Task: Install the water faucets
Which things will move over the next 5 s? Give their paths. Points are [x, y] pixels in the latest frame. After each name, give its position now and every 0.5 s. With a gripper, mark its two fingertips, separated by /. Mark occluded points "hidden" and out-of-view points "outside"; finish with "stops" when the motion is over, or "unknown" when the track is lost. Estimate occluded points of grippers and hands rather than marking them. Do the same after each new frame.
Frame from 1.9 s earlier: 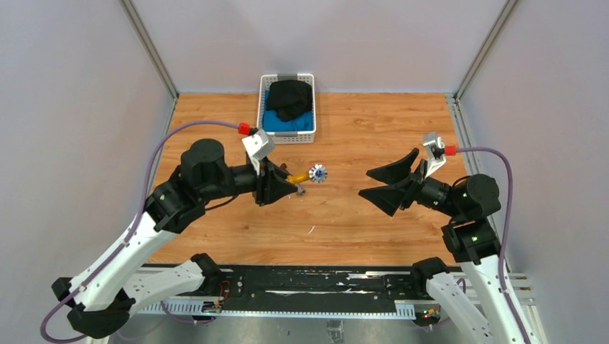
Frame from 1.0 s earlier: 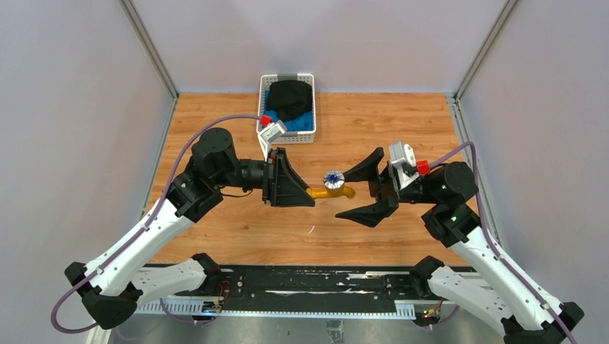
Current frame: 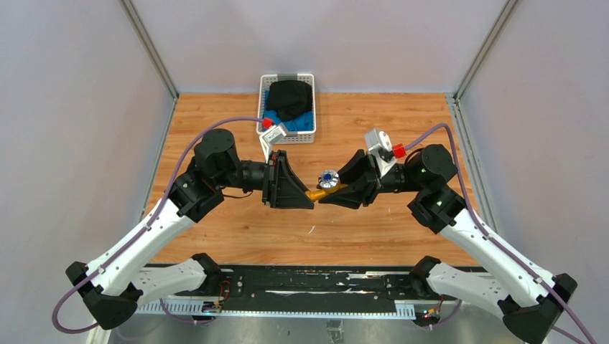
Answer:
yellow faucet with chrome knob: [327, 186] [326, 187] [321, 190] [320, 192] [320, 193] [320, 196] [320, 197] [321, 196] [321, 195] [337, 189] [369, 170]
robot's left gripper: [314, 200]/[314, 204] [313, 202]/[313, 206] [312, 177]/[315, 197] [321, 179]/[325, 190] [324, 184]/[326, 192] [327, 189]/[328, 197] [327, 190]/[328, 198] [325, 192]/[327, 199] [327, 190]/[328, 198] [311, 169]/[321, 189] [267, 180]/[294, 188]
robot's right gripper: [318, 197]/[316, 187] [318, 199]/[316, 188] [317, 200]/[316, 192] [315, 200]/[315, 193] [319, 204]/[320, 187] [324, 216]/[324, 193] [316, 212]/[317, 202] [315, 216]/[315, 210] [316, 212]/[316, 206] [325, 201]/[328, 195] [362, 174]/[368, 170]

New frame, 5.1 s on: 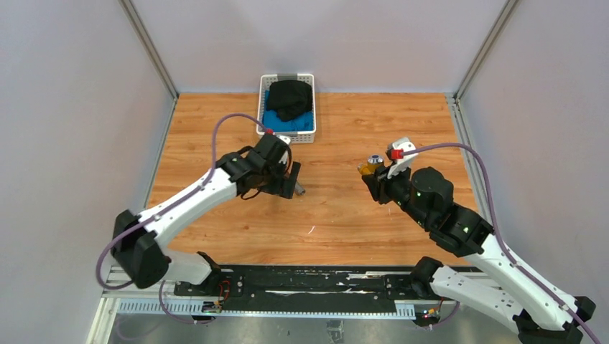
yellow faucet with chrome knob: [372, 168] [371, 170] [370, 172] [369, 175] [370, 178] [371, 180] [368, 182] [365, 183] [363, 188] [324, 183] [293, 190]
brown faucet: hidden hidden hidden [284, 176] [284, 176] [283, 176] [282, 175] [282, 175] hidden [243, 124] [235, 124]
metal tee fitting: [299, 189] [299, 189] [299, 189] [299, 189] [299, 189] [299, 189] [298, 189] [298, 189] [294, 166] [265, 146] [258, 144]
robot's left gripper: [264, 183]/[291, 190] [274, 187]/[299, 184] [290, 190]/[305, 183] [294, 193]/[305, 187] [296, 195]/[306, 189] [296, 195]/[305, 190] [294, 195]/[304, 190] [294, 192]/[299, 189] [291, 170]/[297, 167] [268, 142]/[272, 140] [261, 141]/[263, 138]
robot's right gripper: [363, 174]/[370, 171] [364, 178]/[371, 175] [363, 181]/[370, 178] [362, 184]/[369, 180] [363, 187]/[370, 183] [364, 189]/[370, 185] [360, 191]/[366, 187] [359, 192]/[365, 188] [356, 196]/[361, 192] [321, 184]/[327, 177] [293, 181]/[297, 177]

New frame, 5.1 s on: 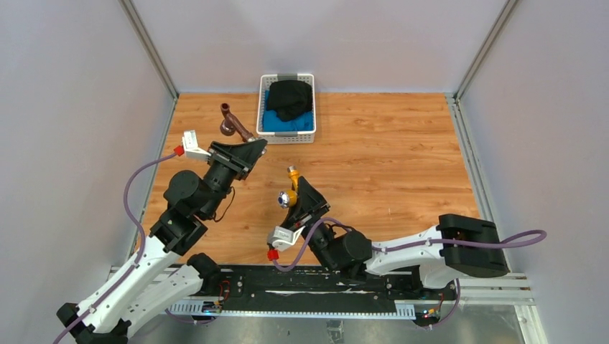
yellow faucet with chrome knob: [290, 191] [280, 199] [276, 203] [273, 201] [273, 199] [272, 198] [271, 197] [269, 197] [271, 195] [275, 190] [279, 186]
brown faucet: [234, 124] [242, 128] [246, 132] [251, 137] [251, 136] [250, 136] [249, 136] [249, 136] [251, 136] [248, 136] [243, 137]
metal tee fitting: [257, 143] [262, 151] [266, 157] [268, 162] [268, 162] [267, 162] stops
robot's left gripper: [262, 141]/[264, 138] [269, 149]/[272, 145] [270, 153]/[272, 150] [274, 160]/[276, 157] [274, 162]/[276, 159] [273, 162]/[275, 159] [272, 160]/[274, 157] [272, 162]/[275, 159] [274, 161]/[276, 158] [274, 157]/[275, 155] [268, 154]/[268, 152]
robot's right gripper: [293, 181]/[297, 177] [281, 191]/[284, 188] [278, 192]/[280, 190] [276, 188]/[278, 186] [276, 187]/[278, 185] [278, 185]/[279, 183] [274, 183]/[276, 181] [273, 184]/[275, 181] [275, 183]/[277, 180] [276, 180]/[282, 175] [273, 177]/[281, 172]

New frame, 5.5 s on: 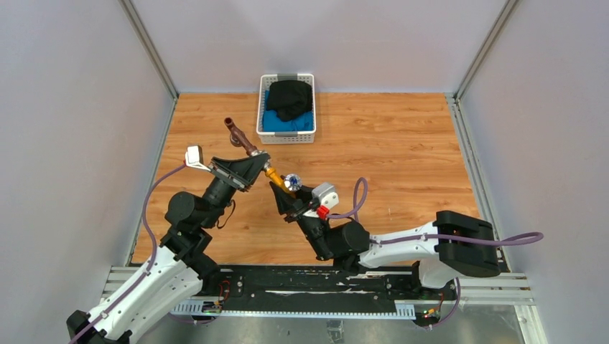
yellow faucet with chrome knob: [283, 181] [292, 176] [298, 169] [304, 162] [307, 162] [311, 161] [315, 157] [321, 151] stops
brown faucet: [239, 137] [238, 138] [237, 140] [237, 144] [240, 148] [243, 151] [250, 149] [260, 142] [264, 138] stops
metal tee fitting: [261, 159] [263, 158] [266, 156] [269, 155] [273, 157] [276, 158] [282, 155] [289, 148] stops
robot's left gripper: [268, 155]/[267, 154] [269, 154]/[268, 154] [273, 153]/[272, 155] [277, 156]/[276, 158] [281, 160]/[281, 163] [282, 158]/[282, 162] [286, 164]/[286, 166] [284, 158]/[282, 163] [283, 156]/[280, 163] [297, 161]/[300, 160] [297, 150]/[300, 147]
robot's right gripper: [273, 178]/[281, 174] [276, 177]/[282, 173] [283, 170]/[286, 168] [290, 167]/[292, 165] [296, 165]/[296, 167] [297, 164]/[297, 167] [303, 166]/[303, 168] [308, 155]/[309, 157] stops

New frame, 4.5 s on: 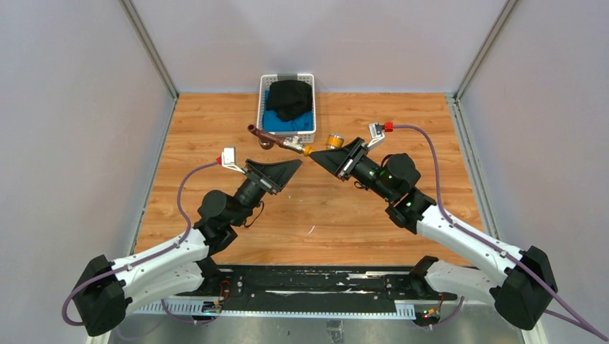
yellow faucet with chrome knob: [325, 148] [324, 149] [324, 149] [321, 150] [320, 154] [319, 157] [318, 160] [310, 158] [314, 167] [313, 181] [310, 181]
brown faucet: [266, 138] [264, 139] [263, 140] [258, 138] [258, 139] [257, 140] [257, 142] [253, 135] [261, 136] [265, 144] [264, 144]
metal tee fitting: [294, 144] [291, 145] [290, 147] [287, 147] [286, 149] [286, 150] [286, 152] [280, 148] [286, 153] [287, 163] [287, 163]
robot's left gripper: [296, 161]/[300, 159] [297, 149]/[300, 146] [295, 140]/[296, 137] [295, 138]/[295, 137] [295, 138]/[295, 138] [296, 142]/[296, 142] [292, 142]/[294, 141] [285, 139]/[286, 137] [295, 149]/[296, 144] [296, 161]/[297, 155] [295, 161]/[297, 155]
robot's right gripper: [312, 153]/[313, 155] [310, 154]/[311, 156] [309, 156]/[310, 157] [307, 156]/[308, 157] [308, 156]/[308, 160] [310, 160]/[309, 165] [311, 155]/[310, 168] [319, 178]/[325, 184] [334, 198]/[349, 175] [317, 200]/[331, 173] [306, 188]/[313, 175]

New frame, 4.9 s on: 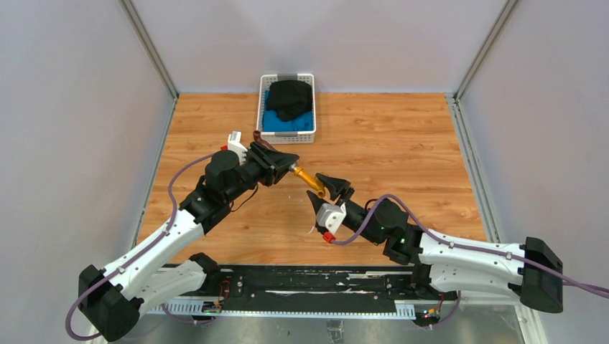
yellow faucet with chrome knob: [310, 181] [310, 181] [306, 181] [302, 180] [297, 178] [295, 178] [296, 177] [297, 177] [300, 177] [304, 181] [306, 185]
brown faucet: [265, 144] [264, 144] [260, 141] [249, 146] [240, 149] [239, 151] [241, 150] [244, 149] [249, 143] [256, 142] [262, 142]
metal tee fitting: [287, 163] [286, 163] [284, 161] [278, 160] [271, 160] [268, 161] [268, 162] [270, 163] [274, 164] [280, 165] [284, 166]
robot's left gripper: [295, 161]/[297, 155] [295, 161]/[297, 155] [292, 155]/[293, 151] [285, 154]/[285, 153] [275, 152]/[276, 151] [271, 154]/[273, 152] [271, 156]/[274, 154] [273, 158]/[277, 156] [279, 156]/[283, 153] [287, 160]/[291, 157] [288, 162]/[292, 159]
robot's right gripper: [307, 190]/[315, 174] [308, 181]/[310, 177] [303, 182]/[307, 177] [301, 177]/[303, 176] [295, 171]/[294, 175] [297, 164]/[290, 182] [298, 174]/[293, 189] [309, 156]/[312, 165] [332, 166]/[345, 159] [334, 176]/[334, 175] [322, 174]/[322, 174]

